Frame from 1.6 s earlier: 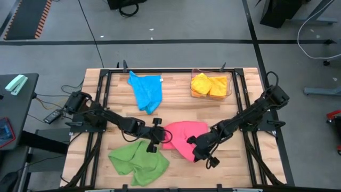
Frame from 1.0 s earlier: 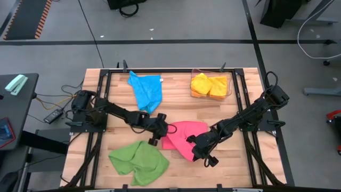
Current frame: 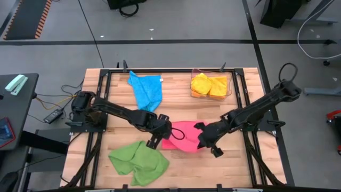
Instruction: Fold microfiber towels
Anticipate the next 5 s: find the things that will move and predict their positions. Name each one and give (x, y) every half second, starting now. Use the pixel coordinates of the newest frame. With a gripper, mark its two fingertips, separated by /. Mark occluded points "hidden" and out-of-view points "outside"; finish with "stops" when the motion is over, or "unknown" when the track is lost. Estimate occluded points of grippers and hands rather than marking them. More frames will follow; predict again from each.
pink microfiber towel: (185, 136) (186, 140) (186, 143) (186, 144) (186, 145) (186, 145) (186, 145) (186, 144) (186, 139) (186, 136) (186, 135)
robot's left gripper: (164, 135)/(164, 136) (165, 142)/(164, 142) (166, 158)/(165, 158) (165, 151)/(165, 152) (169, 163)/(167, 167) (174, 168)/(172, 173) (174, 171)/(172, 174) (172, 169)/(172, 170) (167, 153)/(167, 153) (169, 136)/(169, 137) (167, 128)/(167, 129)
robot's right gripper: (198, 149)/(198, 149) (209, 145)/(209, 145) (212, 162)/(211, 161) (209, 154)/(209, 153) (206, 150)/(206, 150) (205, 150)/(205, 150) (204, 150)/(204, 149) (205, 150)/(205, 150) (206, 145)/(206, 144) (203, 135)/(203, 134) (204, 132)/(204, 131)

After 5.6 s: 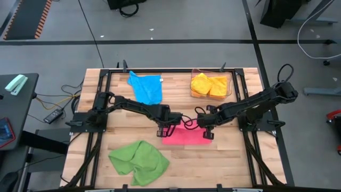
robot's left gripper: (165, 122)/(165, 123) (166, 123)/(166, 124) (166, 123)/(166, 125) (166, 120)/(166, 125) (166, 119)/(166, 125) (174, 125)/(174, 131) (172, 127)/(171, 131) (173, 138)/(172, 142) (172, 137)/(171, 141) (169, 145)/(168, 147) (168, 143)/(168, 145)
robot's right gripper: (203, 125)/(203, 125) (206, 125)/(206, 121) (211, 121)/(212, 117) (206, 125)/(207, 120) (201, 131)/(201, 126) stops

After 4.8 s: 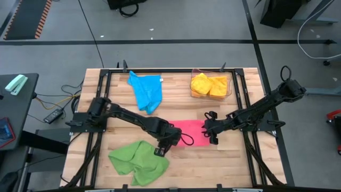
pink microfiber towel: (187, 133) (186, 130) (185, 126) (186, 128) (189, 133) (189, 135) (189, 137) (189, 138) (191, 147) stops
robot's left gripper: (168, 144)/(168, 146) (165, 138)/(165, 139) (164, 118)/(164, 118) (164, 120)/(164, 121) (164, 122)/(164, 123) (165, 130)/(165, 131) (165, 136)/(165, 136) (171, 143)/(171, 144) (171, 145)/(171, 145) (170, 148)/(170, 149) (170, 148)/(170, 149)
robot's right gripper: (202, 132)/(202, 128) (202, 130)/(202, 125) (202, 126)/(203, 121) (205, 130)/(205, 126) (208, 149)/(208, 145) (206, 157)/(204, 152) (204, 159)/(201, 152) (203, 156)/(202, 155) (205, 169)/(205, 169) (202, 166)/(202, 166) (198, 155)/(198, 155)

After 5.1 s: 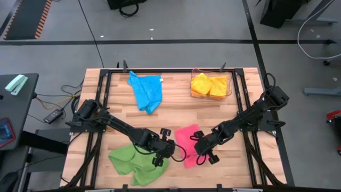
pink microfiber towel: (191, 146) (191, 146) (191, 145) (191, 145) (191, 145) (191, 145) (192, 146) (197, 152) (202, 159) (205, 163) (204, 163)
robot's right gripper: (198, 154)/(198, 154) (197, 151)/(197, 149) (199, 157)/(195, 151) (200, 164)/(196, 156) (198, 166)/(192, 157) (197, 160)/(192, 153) (197, 159)/(194, 152) (197, 160)/(196, 158) (207, 171)/(206, 170) (211, 175)/(210, 174) (206, 168)/(205, 167)

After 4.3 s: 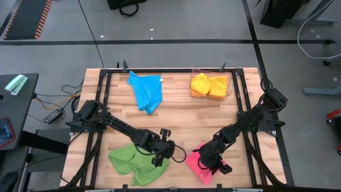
pink microfiber towel: (206, 163) (205, 163) (203, 163) (202, 162) (202, 162) (202, 162) (202, 161) (202, 161) (201, 160) (201, 156) (201, 153)
robot's right gripper: (212, 175)/(211, 174) (206, 169)/(205, 168) (205, 168)/(203, 165) (202, 164)/(197, 159) (203, 165)/(197, 160) (200, 160)/(195, 154) (204, 164)/(199, 158) (202, 162)/(201, 160) (198, 159)/(198, 159) (197, 153)/(197, 153) (198, 149)/(196, 147)

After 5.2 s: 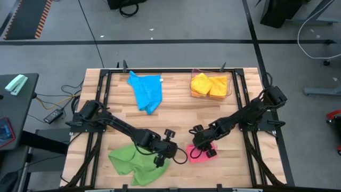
pink microfiber towel: (201, 151) (200, 152) (200, 152) (200, 152) (200, 151) (201, 149) (201, 148) (200, 148) (200, 147) (201, 140) (202, 136)
robot's left gripper: (173, 148)/(172, 149) (182, 147)/(180, 151) (187, 147)/(184, 152) (189, 148)/(187, 151) (191, 148)/(190, 149) (190, 142)/(190, 143) (190, 137)/(188, 144) (183, 135)/(181, 141) (179, 133)/(178, 138) (181, 134)/(179, 139) (189, 140)/(187, 146)
robot's right gripper: (199, 150)/(196, 145) (199, 150)/(197, 143) (205, 149)/(203, 142) (206, 147)/(205, 141) (206, 148)/(205, 141) (204, 146)/(203, 139) (203, 146)/(202, 139) (200, 147)/(200, 139) (201, 144)/(201, 144) (202, 136)/(202, 136) (203, 132)/(203, 131)

